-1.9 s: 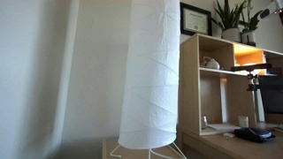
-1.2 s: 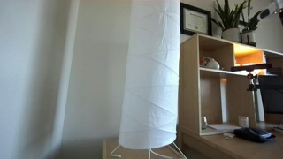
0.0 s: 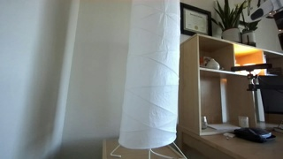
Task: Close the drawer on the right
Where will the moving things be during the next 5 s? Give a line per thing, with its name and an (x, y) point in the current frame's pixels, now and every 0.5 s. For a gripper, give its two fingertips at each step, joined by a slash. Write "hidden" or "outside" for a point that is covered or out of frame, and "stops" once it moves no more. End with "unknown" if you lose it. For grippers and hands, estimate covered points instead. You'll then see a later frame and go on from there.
gripper: outside outside outside (261, 45)/outside (214, 44)/(244, 45) (211, 44)/(241, 46) (210, 59)/(247, 58) (204, 79)/(247, 76) (204, 82)/(249, 80) (204, 83)/(249, 80) (205, 97)/(246, 99)

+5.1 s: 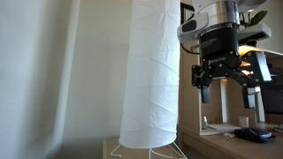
gripper: (206, 103)/(246, 107) (212, 120)/(252, 127) (211, 120)/(251, 127) (213, 124)/(255, 133) (220, 142)/(273, 157) (212, 150)/outside outside outside outside outside outside

